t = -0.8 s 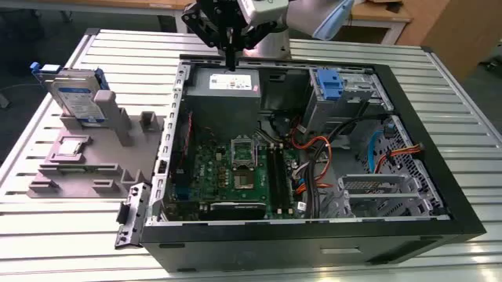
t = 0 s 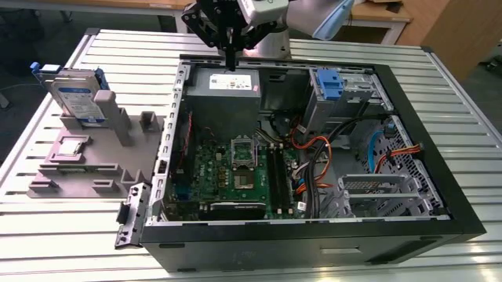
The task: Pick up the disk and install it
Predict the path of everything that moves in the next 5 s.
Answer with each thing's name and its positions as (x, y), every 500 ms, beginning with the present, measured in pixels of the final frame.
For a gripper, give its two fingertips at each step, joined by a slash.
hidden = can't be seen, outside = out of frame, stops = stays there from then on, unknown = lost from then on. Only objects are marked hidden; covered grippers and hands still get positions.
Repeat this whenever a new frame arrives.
gripper: (233, 68)/(233, 68) (231, 68)/(231, 68) (229, 68)/(229, 68) (228, 68)/(227, 68) (227, 68)/(227, 68) (226, 68)/(226, 68) (225, 68)/(225, 68) (223, 68)/(223, 68) stops

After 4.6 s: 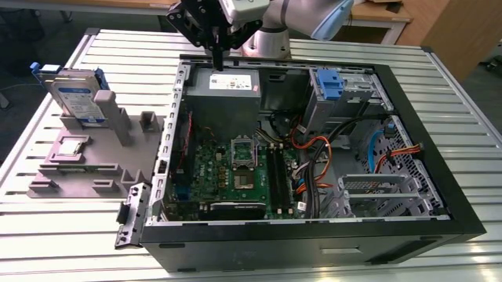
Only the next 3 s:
gripper: (221, 68)/(221, 68) (220, 68)/(219, 68) (204, 77)/(204, 77) (192, 82)/(191, 82) stops

